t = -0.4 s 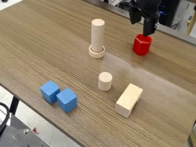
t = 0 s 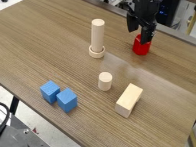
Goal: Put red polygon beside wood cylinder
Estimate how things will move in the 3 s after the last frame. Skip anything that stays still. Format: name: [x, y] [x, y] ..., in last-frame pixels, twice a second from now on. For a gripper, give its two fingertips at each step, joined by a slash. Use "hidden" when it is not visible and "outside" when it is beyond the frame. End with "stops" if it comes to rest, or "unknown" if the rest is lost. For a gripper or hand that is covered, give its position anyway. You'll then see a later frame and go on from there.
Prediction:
red hexagonal block: [142, 45] [142, 44] [142, 44] [141, 44] [138, 45] [131, 49] [120, 55]
black robot gripper: [131, 31]/[144, 44] [132, 34]/[144, 46] [133, 37]/[145, 49] [132, 40]/[145, 50] [129, 42]/[144, 51] [122, 46]/[137, 55] [111, 52]/[128, 62]

